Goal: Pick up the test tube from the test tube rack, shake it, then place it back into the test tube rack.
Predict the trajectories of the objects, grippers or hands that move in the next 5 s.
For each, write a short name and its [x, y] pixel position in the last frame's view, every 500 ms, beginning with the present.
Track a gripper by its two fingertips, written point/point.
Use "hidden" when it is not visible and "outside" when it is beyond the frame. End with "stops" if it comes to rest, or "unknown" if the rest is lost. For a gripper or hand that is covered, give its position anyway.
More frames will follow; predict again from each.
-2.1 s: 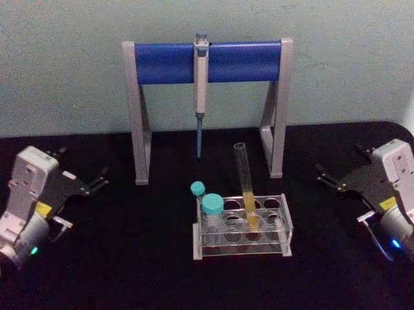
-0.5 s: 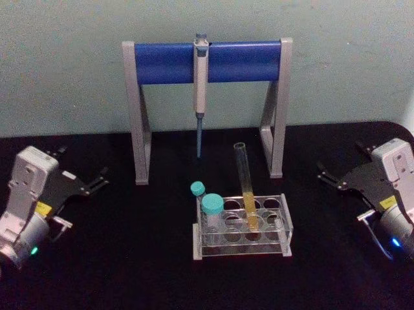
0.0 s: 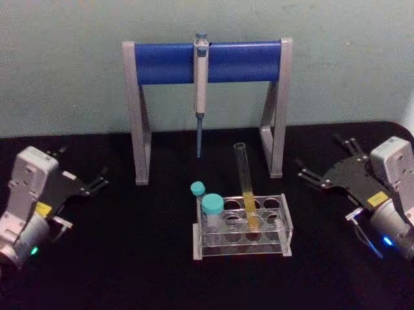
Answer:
glass test tube with yellow liquid: [246, 188] [246, 188] [246, 188] [246, 188] [246, 188] [246, 188] [247, 187] [248, 186] [250, 185] [251, 180] [259, 163]
robot's right gripper: [299, 160]/[335, 136] [266, 167]/[298, 139] [243, 175]/[273, 144] [232, 170]/[259, 143] [229, 171]/[256, 146] [229, 172]/[256, 147] [231, 169]/[252, 149] [238, 163]/[247, 155] [239, 162]/[246, 156] [241, 159]/[248, 153] [249, 141]/[256, 134]

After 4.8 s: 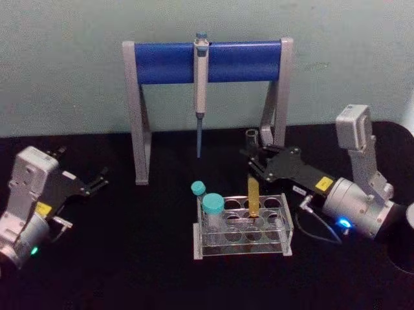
glass test tube with yellow liquid: [253, 174] [267, 148] [278, 135] [267, 141] [257, 147] [283, 147] [289, 144] [264, 138] [260, 146] [270, 162] [292, 148]
robot's right gripper: [244, 150]/[251, 144] [261, 125]/[269, 118] [273, 112]/[281, 106] [261, 108]/[269, 101] [251, 123]/[258, 116] [286, 137]/[293, 129] [285, 117]/[293, 110] [256, 110]/[263, 103] [240, 124]/[246, 116] [263, 139]/[269, 131] [283, 127]/[290, 120]

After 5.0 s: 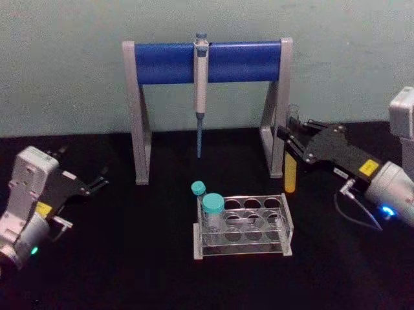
glass test tube with yellow liquid: [292, 148] [268, 135] [246, 141] [253, 166] [276, 161] [267, 149] [257, 154] [254, 158] [254, 161] [253, 165] [252, 169]
robot's right gripper: [283, 127]/[290, 120] [258, 113]/[266, 106] [240, 118]/[247, 111] [248, 139]/[253, 131] [268, 137]/[274, 130] [259, 127]/[265, 120] [250, 131]/[256, 124] [247, 136]/[253, 129] [248, 139]/[253, 132] [246, 143]/[252, 136] [245, 147]/[251, 140]

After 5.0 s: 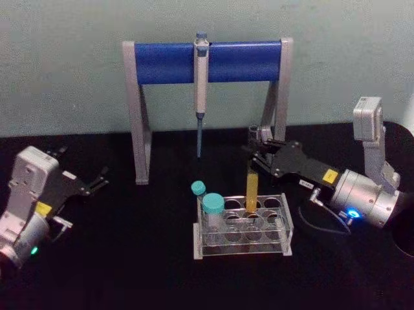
glass test tube with yellow liquid: [252, 169] [250, 176] [250, 181] [249, 185] stops
robot's right gripper: [245, 147]/[251, 140] [242, 153]/[248, 147] [241, 159]/[246, 153] [240, 163]/[245, 157] [239, 165]/[244, 159] [239, 165]/[245, 158] [239, 165]/[245, 158] [237, 166]/[245, 156] [232, 172]/[250, 151] [231, 174]/[252, 149] [239, 168]/[262, 143]

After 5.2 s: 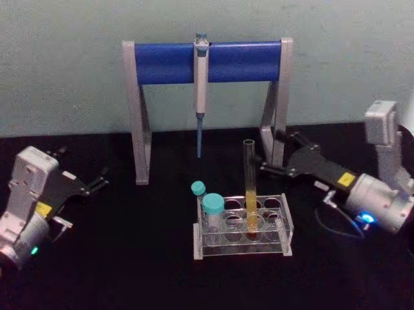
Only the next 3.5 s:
robot's right gripper: [254, 156]/[279, 131] [295, 140]/[327, 123] [297, 169]/[330, 155] [297, 172]/[331, 158] stops

